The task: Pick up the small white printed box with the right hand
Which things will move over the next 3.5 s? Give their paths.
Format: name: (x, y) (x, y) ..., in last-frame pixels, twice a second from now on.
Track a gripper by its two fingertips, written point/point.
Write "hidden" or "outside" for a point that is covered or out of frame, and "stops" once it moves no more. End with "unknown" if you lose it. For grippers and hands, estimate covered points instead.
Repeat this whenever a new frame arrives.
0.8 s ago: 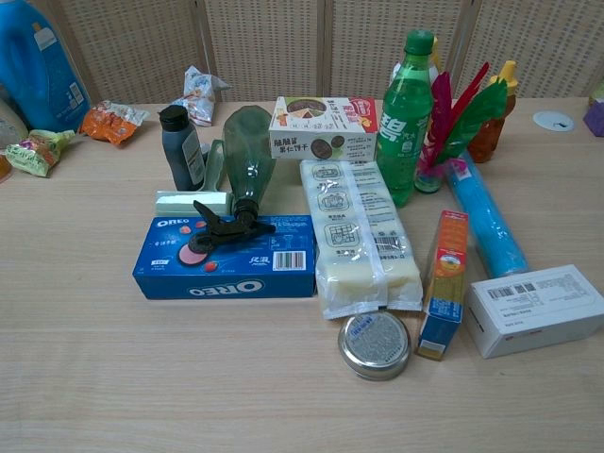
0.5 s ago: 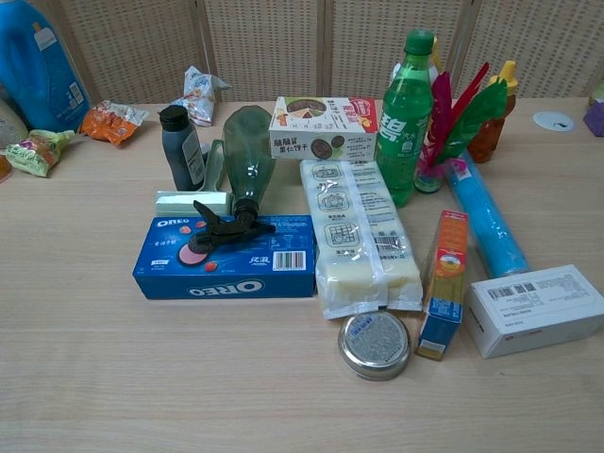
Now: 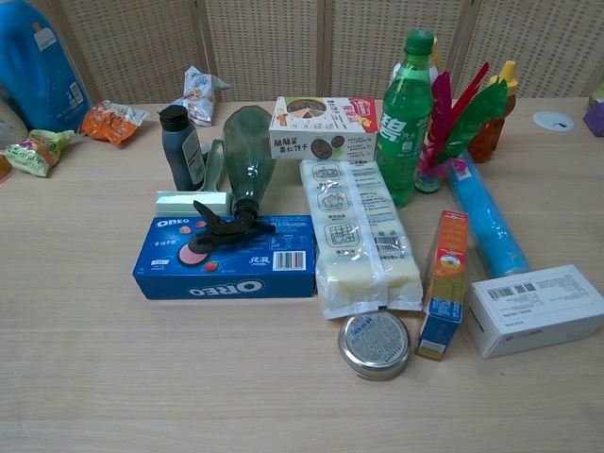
small white printed box: (536, 310) (536, 310) (536, 310) (536, 310) (536, 310) (536, 310) (544, 310) (573, 256)
right gripper: outside (574, 190)/(602, 304) (530, 218)/(589, 334) (514, 238)/(582, 351) (512, 248)/(576, 357) (511, 247)/(566, 349) (534, 271)/(569, 339) (576, 223)/(597, 281)

